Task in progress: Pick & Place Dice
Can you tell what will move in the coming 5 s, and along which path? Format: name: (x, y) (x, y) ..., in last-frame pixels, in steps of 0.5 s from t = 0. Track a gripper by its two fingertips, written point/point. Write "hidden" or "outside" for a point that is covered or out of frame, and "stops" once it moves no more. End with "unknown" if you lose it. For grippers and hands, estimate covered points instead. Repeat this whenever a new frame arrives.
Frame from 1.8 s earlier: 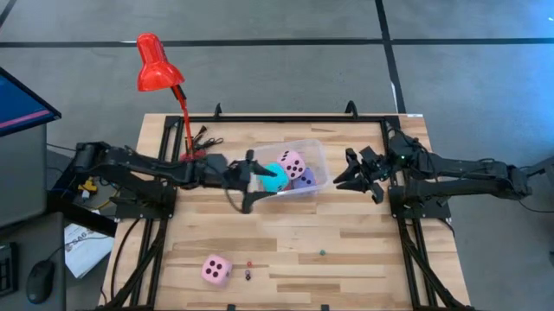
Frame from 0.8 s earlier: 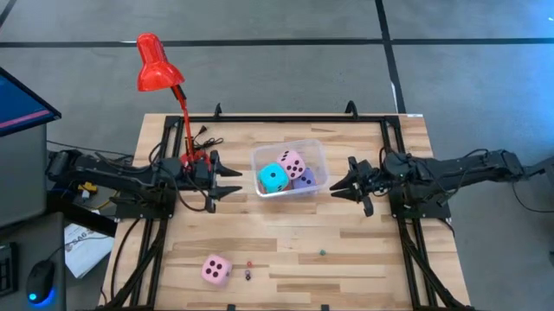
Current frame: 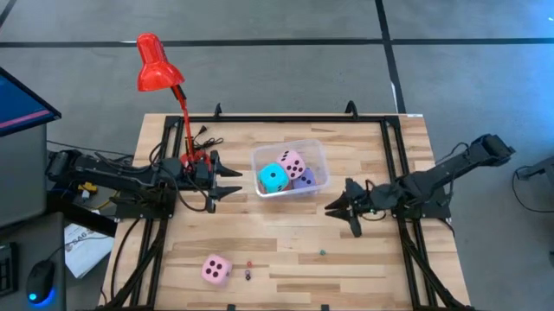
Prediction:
robot's right gripper: (326, 213)/(326, 208) (323, 224)/(323, 224) (323, 235)/(323, 235) (325, 254)/(325, 254) (326, 255)/(327, 255) (324, 255)/(326, 250) (323, 257)/(327, 248) (322, 256)/(326, 246) (322, 257)/(326, 246) (324, 253)/(326, 248) (324, 256)/(325, 253)

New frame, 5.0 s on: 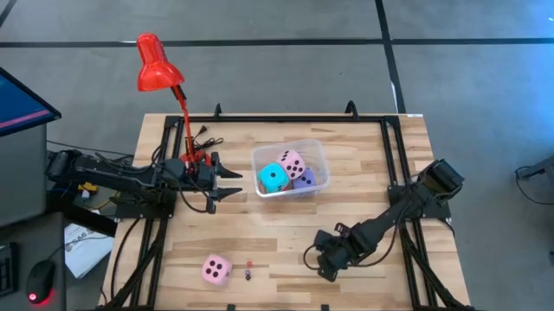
robot's left gripper: (243, 177)/(243, 189) (243, 177)/(243, 188) (243, 177)/(243, 188) (243, 177)/(243, 189) (243, 177)/(243, 189) (243, 177)/(243, 189) (243, 177)/(243, 189) (245, 180)/(245, 191) (249, 199)/(248, 209) (244, 220)/(242, 227) (241, 229)/(238, 234)
robot's right gripper: (324, 256)/(325, 253) (323, 219)/(325, 216) (314, 183)/(318, 179) (311, 174)/(320, 165) (311, 181)/(318, 172) (316, 210)/(318, 207) (323, 222)/(324, 220) (312, 216)/(312, 215) (304, 209)/(304, 208) (301, 195)/(301, 194) (313, 195)/(313, 195)

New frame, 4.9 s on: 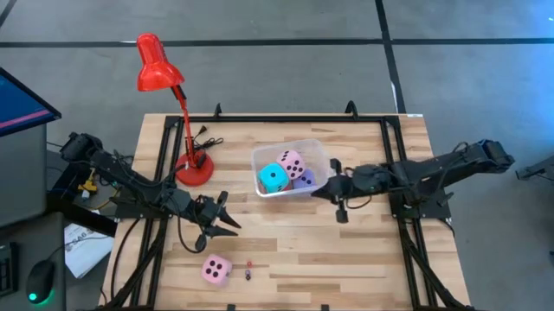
robot's left gripper: (241, 229)/(238, 234) (241, 228)/(238, 234) (251, 212)/(250, 217) (270, 227)/(271, 232) (276, 248)/(276, 248) (274, 253)/(274, 253) (254, 249)/(254, 249) (251, 256)/(251, 256) (252, 254)/(254, 258) (252, 251)/(255, 263) (254, 252)/(258, 264)
robot's right gripper: (311, 195)/(311, 194) (333, 189)/(333, 189) (341, 183)/(341, 182) stops

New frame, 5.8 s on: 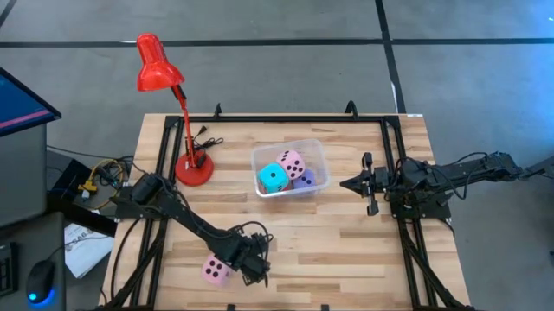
robot's left gripper: (248, 251)/(252, 261) (247, 256)/(250, 266) (248, 256)/(252, 267) (251, 257)/(254, 268) (250, 259)/(253, 269) (250, 259)/(253, 269) (251, 261)/(253, 266) (251, 261)/(253, 265) (252, 261)/(253, 265) (252, 260)/(253, 264) (263, 235)/(265, 239)

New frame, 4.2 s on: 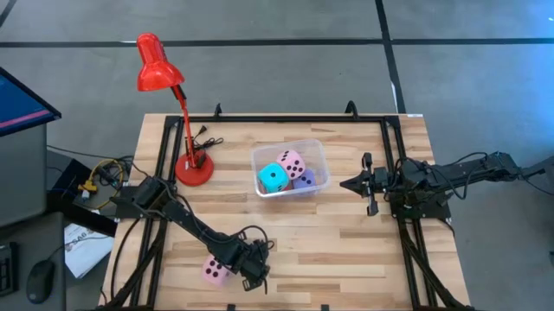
robot's left gripper: (252, 261)/(253, 265) (256, 254)/(257, 258) (269, 215)/(270, 219) (284, 168)/(286, 171) (286, 151)/(288, 154) (280, 151)/(283, 154) (278, 149)/(285, 155) (281, 152)/(284, 156) (283, 176)/(283, 176) (276, 223)/(276, 223) (262, 258)/(262, 258)

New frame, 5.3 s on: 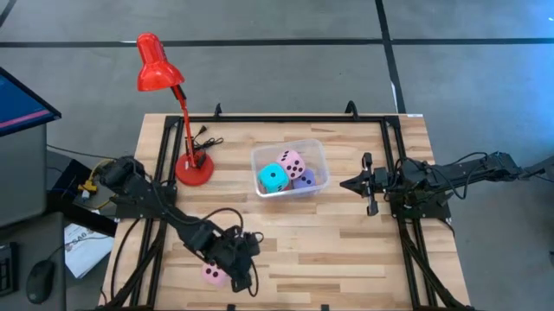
robot's left gripper: (253, 264)/(253, 264) (250, 272)/(250, 273) (251, 268)/(252, 276) (251, 263)/(252, 277) (246, 265)/(248, 276) (245, 263)/(246, 273) (246, 263)/(247, 274) (248, 260)/(250, 270) (249, 253)/(250, 261) (256, 239)/(257, 248) (259, 237)/(259, 245)

